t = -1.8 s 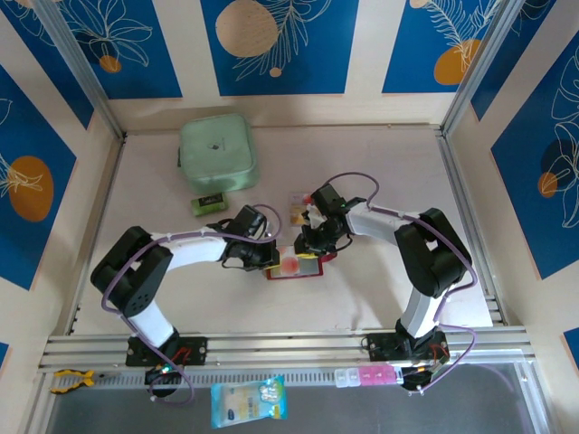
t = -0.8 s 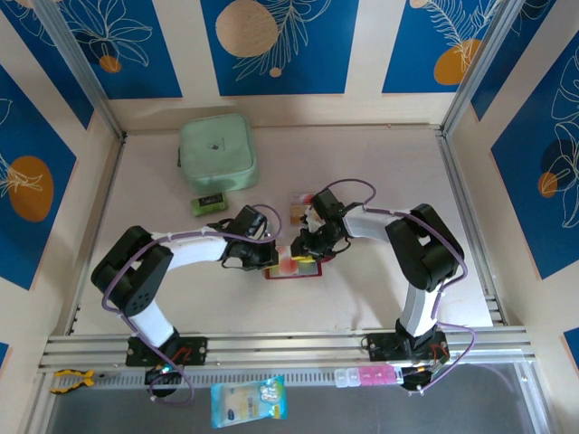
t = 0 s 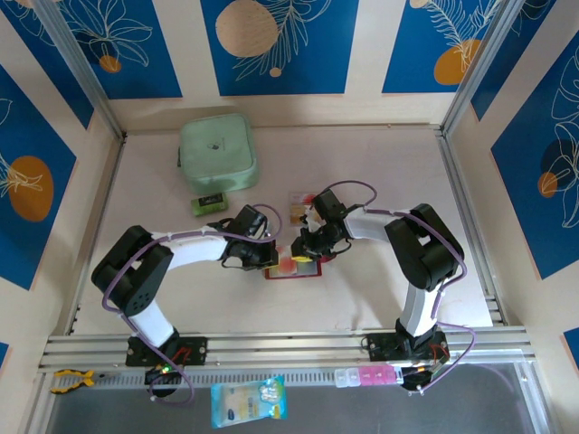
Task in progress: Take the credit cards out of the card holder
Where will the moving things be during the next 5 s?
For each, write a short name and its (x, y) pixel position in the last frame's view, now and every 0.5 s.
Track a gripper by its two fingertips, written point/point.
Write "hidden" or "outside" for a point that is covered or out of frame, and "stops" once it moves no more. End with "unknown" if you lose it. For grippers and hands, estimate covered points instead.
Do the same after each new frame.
white card with red circles: (287, 260) (289, 259) (301, 255) (309, 236) (315, 210) (310, 199) (305, 195) (305, 199) hidden hidden (304, 199)
robot's left gripper: (276, 264)/(277, 264) (276, 264)/(277, 264) (277, 264)/(277, 264) (276, 264)/(277, 264) (277, 260)/(278, 259) (275, 259)/(277, 258) (272, 259)/(274, 258) (267, 259)/(269, 259) (263, 255)/(265, 255) stops
robot's right gripper: (293, 257)/(296, 258) (298, 256)/(299, 256) (309, 251)/(309, 252) (314, 234)/(314, 234) (321, 206)/(321, 206) (313, 190)/(313, 190) (314, 192)/(314, 190) (315, 193)/(316, 189) (301, 209)/(303, 207) (294, 240)/(297, 239) (290, 237)/(292, 237)

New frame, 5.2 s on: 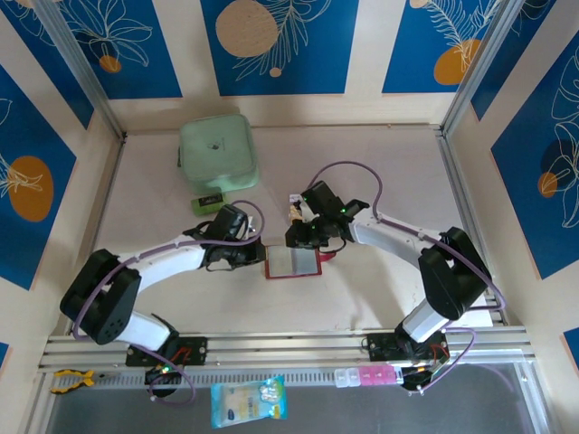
robot's left gripper: (264, 257)/(265, 256) (266, 262)/(266, 262) (266, 265)/(266, 265) (266, 265)/(266, 265) (266, 265)/(266, 264) (265, 264)/(265, 264) (267, 254)/(270, 253) (273, 257)/(279, 255) (279, 259)/(284, 256) (283, 258)/(288, 256) (298, 252)/(305, 248)
robot's right gripper: (289, 243)/(292, 244) (283, 250)/(289, 250) (281, 255)/(289, 257) (279, 257)/(285, 258) (282, 258)/(288, 259) (288, 258)/(293, 260) (289, 258)/(294, 259) (288, 258)/(293, 260) (288, 257)/(292, 259) (292, 253)/(297, 255) (308, 240)/(313, 242)

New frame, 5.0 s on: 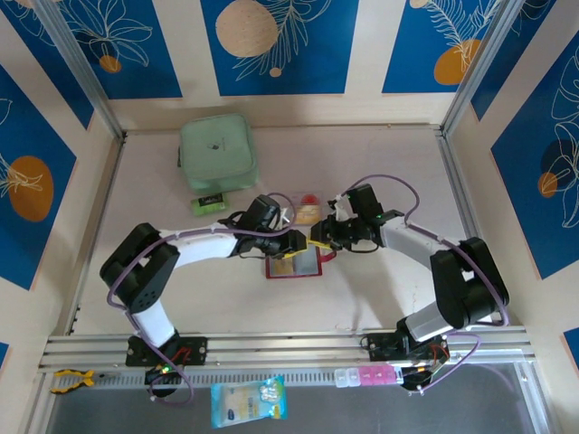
robot's left gripper: (299, 252)/(307, 249) (303, 256)/(312, 253) (293, 252)/(300, 250) (273, 258)/(275, 257) (273, 255)/(274, 255) (271, 259)/(271, 259) (270, 262)/(270, 262) stops
robot's right gripper: (309, 239)/(315, 242) (317, 238)/(323, 241) (308, 250)/(312, 252) (299, 256)/(303, 258) (296, 253)/(300, 255) (291, 253)/(296, 255) (288, 255)/(293, 257) (287, 258)/(293, 260) (285, 259)/(289, 260) (288, 258)/(294, 259) (290, 257)/(296, 258)

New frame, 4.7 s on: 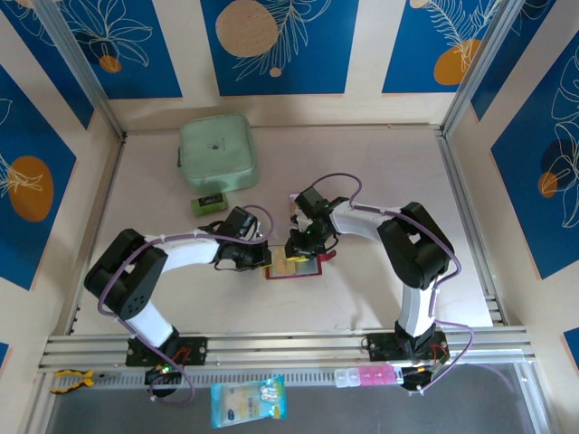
gold card: (284, 261) (283, 261) (283, 261) (283, 261) (283, 261) (283, 261) (284, 261) (286, 260) (291, 260) (296, 259) (299, 259)
robot's right gripper: (290, 258)/(295, 259) (289, 254)/(295, 254) (291, 255)/(296, 255) (290, 255)/(296, 256) (289, 257)/(296, 258) (290, 257)/(294, 258) (288, 254)/(291, 254) (296, 254)/(296, 254) (307, 254)/(307, 254) (309, 253)/(309, 253) (303, 252)/(304, 252)

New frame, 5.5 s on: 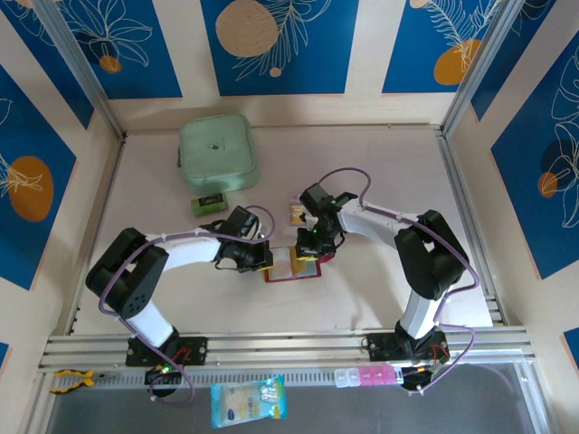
gold card: (299, 259) (298, 259) (302, 241) (308, 219) (310, 212) (308, 212) (306, 212) hidden hidden hidden hidden
robot's left gripper: (272, 266)/(272, 266) (272, 266)/(272, 265) (267, 265)/(269, 264) (262, 260)/(264, 259) (263, 248)/(266, 247) (261, 245)/(264, 244) (261, 245)/(264, 244) (261, 255)/(263, 254) (264, 263)/(265, 263) (264, 266)/(265, 266) (264, 269)/(264, 269)
robot's right gripper: (301, 258)/(305, 258) (302, 257)/(303, 257) (307, 238)/(307, 238) (316, 222)/(316, 222) (315, 202)/(315, 202) (314, 201)/(314, 201) (314, 205)/(315, 202) (304, 202)/(305, 200) (290, 227)/(290, 227) (291, 249)/(291, 249) (279, 255)/(283, 256)

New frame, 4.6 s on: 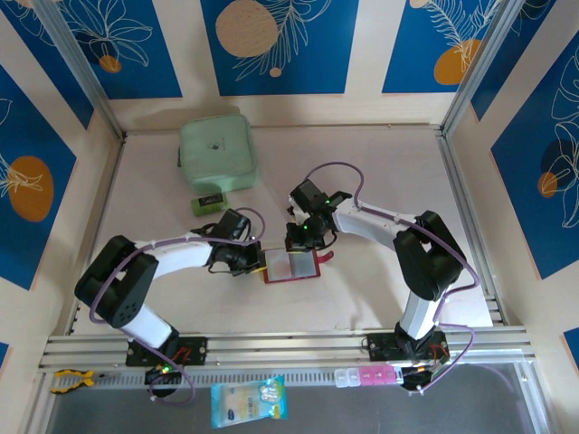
robot's left gripper: (265, 267)/(265, 267) (264, 269)/(264, 269) (264, 269)/(264, 269) (263, 269)/(264, 269) (260, 270)/(261, 270) (266, 260)/(269, 259) (272, 261)/(278, 258) (275, 262)/(280, 259) (276, 263)/(281, 260) (288, 254)/(294, 250) (298, 253)/(307, 249)
robot's right gripper: (290, 250)/(290, 250) (278, 257)/(282, 258) (277, 264)/(283, 265) (281, 264)/(286, 264) (284, 263)/(289, 264) (286, 263)/(289, 264) (287, 263)/(289, 263) (287, 262)/(289, 263) (290, 257)/(292, 258) (301, 246)/(303, 248) (309, 245)/(312, 246)

